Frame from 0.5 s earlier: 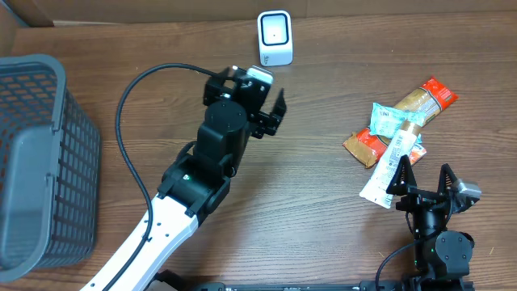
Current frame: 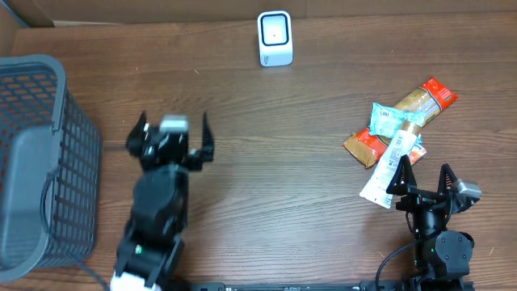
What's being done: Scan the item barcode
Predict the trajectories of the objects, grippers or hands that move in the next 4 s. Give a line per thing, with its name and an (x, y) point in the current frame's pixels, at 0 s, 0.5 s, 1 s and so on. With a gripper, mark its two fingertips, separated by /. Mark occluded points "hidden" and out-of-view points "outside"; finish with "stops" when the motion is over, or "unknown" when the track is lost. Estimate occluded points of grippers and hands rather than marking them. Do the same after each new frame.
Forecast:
left gripper: (144, 111)/(205, 112) (141, 138)/(199, 137) (138, 165)/(192, 163) (141, 166)/(195, 166) (144, 167)/(197, 168) stops

